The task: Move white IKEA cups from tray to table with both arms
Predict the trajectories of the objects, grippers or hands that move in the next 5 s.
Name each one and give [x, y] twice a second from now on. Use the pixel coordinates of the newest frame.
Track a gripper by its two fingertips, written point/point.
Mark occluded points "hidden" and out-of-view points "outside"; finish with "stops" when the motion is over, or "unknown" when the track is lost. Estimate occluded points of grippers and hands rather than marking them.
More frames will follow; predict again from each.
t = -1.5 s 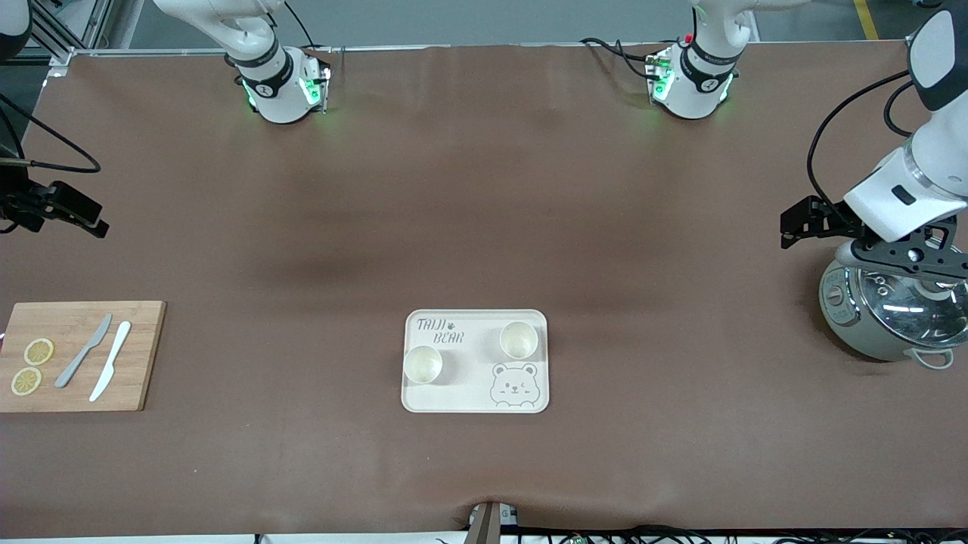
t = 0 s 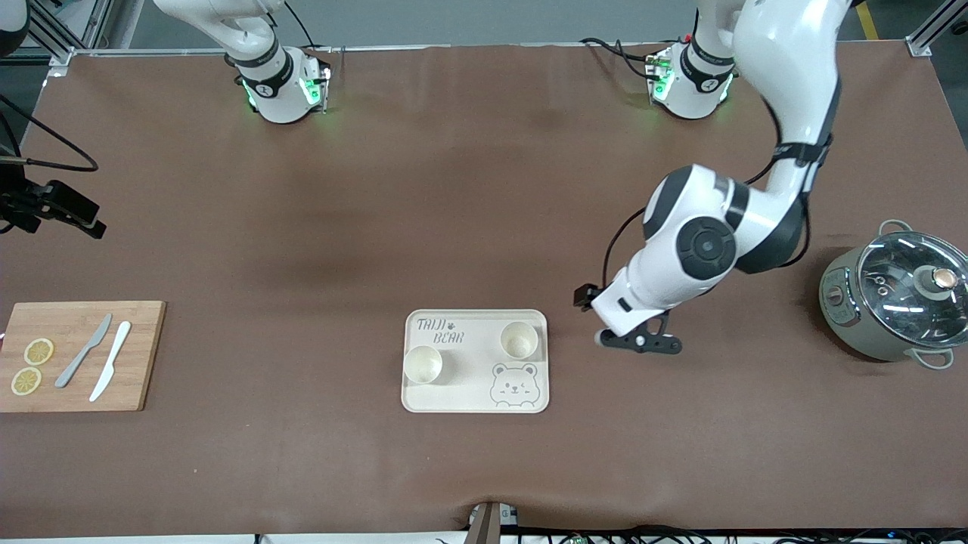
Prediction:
white cup: [423, 364] [423, 364] [423, 364] [423, 364] [423, 364] [423, 364] [423, 364] [423, 364] [419, 367] [391, 382] [327, 399]
white cup: [519, 340] [519, 340] [519, 340] [519, 340] [519, 340] [519, 340] [522, 341] [549, 342] [656, 342] [752, 344] [741, 347]
robot's left gripper: [582, 307]/[629, 313] [540, 327]/[584, 335] [517, 335]/[560, 344] [517, 335]/[558, 344] [517, 338]/[558, 347] [523, 344]/[550, 350] [535, 349]/[537, 349] [557, 351]/[558, 351] [663, 346]/[665, 346] [786, 351]/[788, 352] [755, 357]/[757, 357]
robot's right gripper: [42, 228]/[101, 233] [106, 257]/[162, 257] [179, 300]/[227, 298] [244, 325]/[289, 325] [311, 338]/[355, 342] [365, 350]/[408, 353] [386, 356]/[427, 360] [396, 364]/[415, 366] [409, 365]/[410, 365] [377, 382]/[378, 382] [309, 402]/[310, 402]

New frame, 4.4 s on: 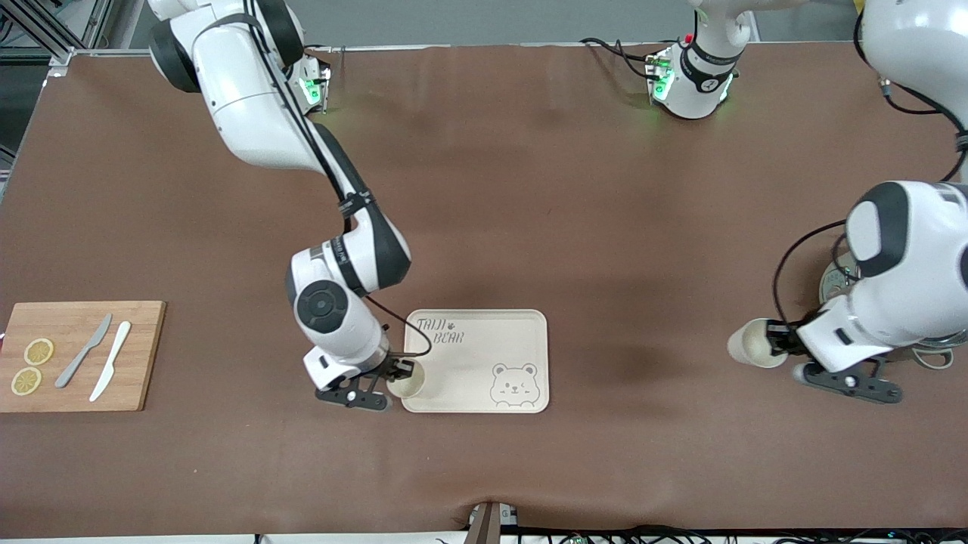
white cup: [405, 378] [344, 396] [270, 408] [230, 408] [227, 402] stops
white cup: [755, 343] [744, 346] [729, 350] [729, 331] [748, 307] [760, 304] [756, 310] [750, 316] stops
robot's left gripper: [774, 352]/[776, 352] [761, 357]/[763, 357] [745, 359]/[747, 360] [740, 341]/[741, 342] [762, 316]/[763, 317] [781, 311]/[782, 312] [766, 322]/[768, 323] [756, 323]/[774, 330] [776, 323]/[822, 336] [704, 321]/[758, 325] [740, 252]/[805, 254]
robot's right gripper: [391, 377]/[392, 377] [324, 397]/[325, 397] [252, 413]/[253, 412] [207, 416]/[208, 416] [208, 407]/[209, 407] [196, 409]/[224, 404] [163, 414]/[209, 405] [116, 385]/[168, 380] [73, 338]/[128, 339] [35, 289]/[93, 296] [42, 243]/[100, 250]

